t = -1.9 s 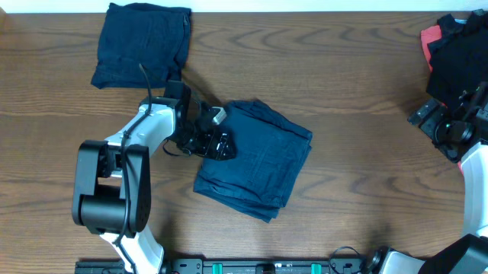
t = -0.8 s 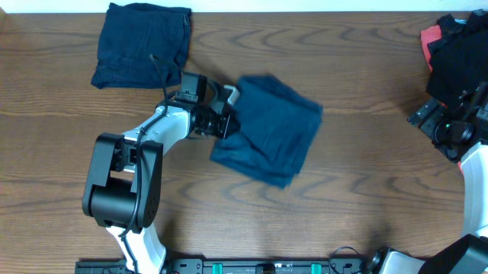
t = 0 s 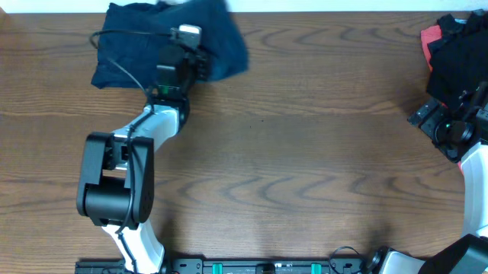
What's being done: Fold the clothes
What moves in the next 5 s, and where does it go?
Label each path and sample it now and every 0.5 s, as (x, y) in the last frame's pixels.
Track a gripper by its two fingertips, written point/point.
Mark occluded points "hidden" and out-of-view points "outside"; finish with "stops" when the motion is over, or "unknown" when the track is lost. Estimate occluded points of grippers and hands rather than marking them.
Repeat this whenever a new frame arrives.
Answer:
folded dark blue shorts: (206, 39) (172, 28) (151, 36) (145, 38) (144, 38) (143, 40) (143, 40) (144, 41) (147, 43) (154, 46) (154, 47)
folded navy garment: (142, 46) (142, 46) (142, 46) (142, 46) (142, 46) (142, 46) (144, 46) (145, 46) (148, 46) (156, 48) (156, 49)
robot's left gripper: (195, 41)/(196, 42) (150, 22)/(151, 22) (112, 35)/(119, 33) (117, 53)/(137, 45) (114, 55)/(136, 46) (121, 73)/(141, 64) (134, 74)/(148, 66) (144, 61)/(151, 53) (156, 66)/(161, 55) (175, 64)/(181, 54) (172, 65)/(181, 49)

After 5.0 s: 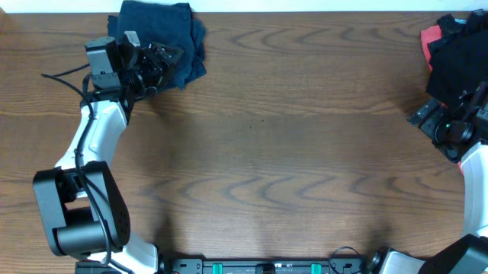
robot's left gripper: (172, 65)/(181, 49) (127, 18)/(128, 18) (138, 54)/(139, 53) (111, 29)/(111, 29) (144, 37)/(144, 37) (158, 55)/(163, 54) (110, 35)/(152, 27) (125, 102)/(169, 101) (140, 175)/(183, 179) (145, 184)/(186, 188) (159, 164)/(197, 174)

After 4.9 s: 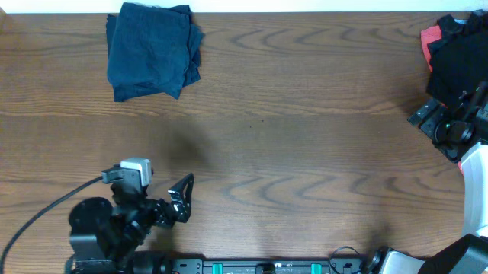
robot's left gripper: (154, 168)/(193, 175) (157, 149)/(195, 159) (145, 152)/(184, 155) (136, 154)/(175, 153) (127, 156)/(166, 151) stops
robot's right gripper: (415, 113)/(442, 140) (415, 113)/(442, 140) (415, 113)/(442, 140) (415, 113)/(442, 140) (415, 113)/(442, 140) (415, 113)/(442, 140) (415, 113)/(442, 140) (414, 117)/(443, 143) (380, 142)/(415, 156) (356, 148)/(391, 150) (346, 158)/(386, 149)

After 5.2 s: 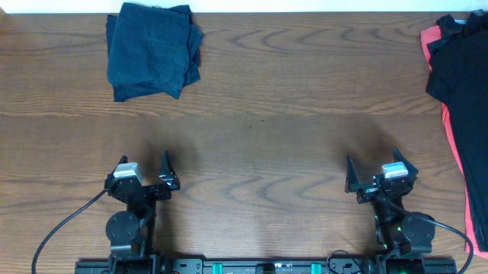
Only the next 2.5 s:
robot's right gripper: (349, 156)/(392, 148) (363, 152)/(405, 152) stops

